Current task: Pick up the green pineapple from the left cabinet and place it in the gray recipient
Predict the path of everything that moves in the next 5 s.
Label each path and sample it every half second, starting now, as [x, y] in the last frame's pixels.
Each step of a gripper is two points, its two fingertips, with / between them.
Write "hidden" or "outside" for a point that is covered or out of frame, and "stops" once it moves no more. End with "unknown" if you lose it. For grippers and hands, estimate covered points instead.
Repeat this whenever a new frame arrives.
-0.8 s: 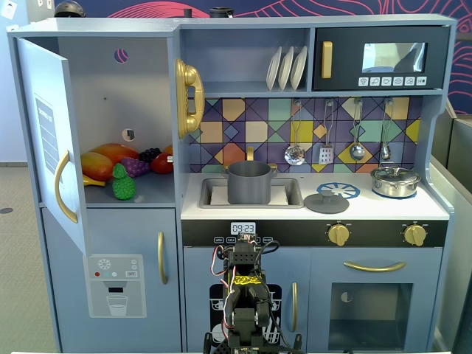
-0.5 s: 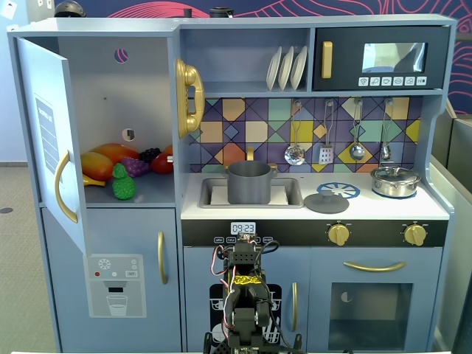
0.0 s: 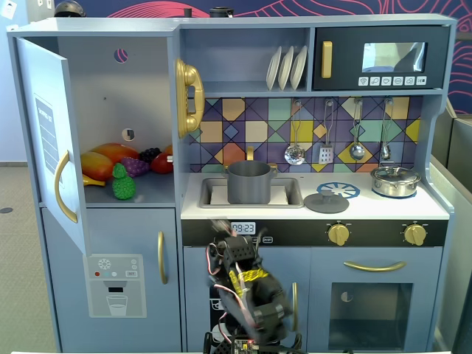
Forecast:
green toy pineapple: [123, 183] [123, 183] [123, 183] [123, 183] [123, 183] [123, 183] [127, 188] [171, 175] [224, 146] hidden hidden
black robot gripper: [219, 240]/[225, 239] [180, 225]/[196, 220] [142, 210]/[166, 200] [110, 198]/[143, 185] [105, 195]/[136, 182] [105, 191]/[130, 183] [114, 195]/[134, 189] [157, 181]/[179, 177] [212, 154]/[233, 152] [233, 151]/[253, 150] [236, 155]/[262, 153]

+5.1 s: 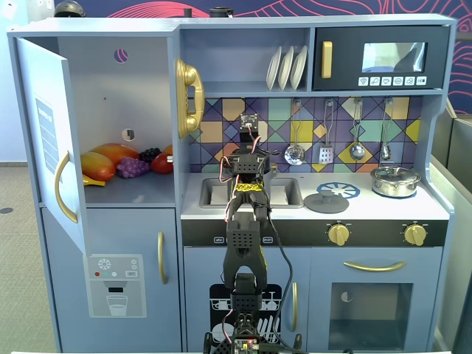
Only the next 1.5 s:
black robot gripper: [237, 156]/[264, 153] [231, 167]/[254, 165] [237, 212]/[251, 211] [242, 248]/[248, 248]

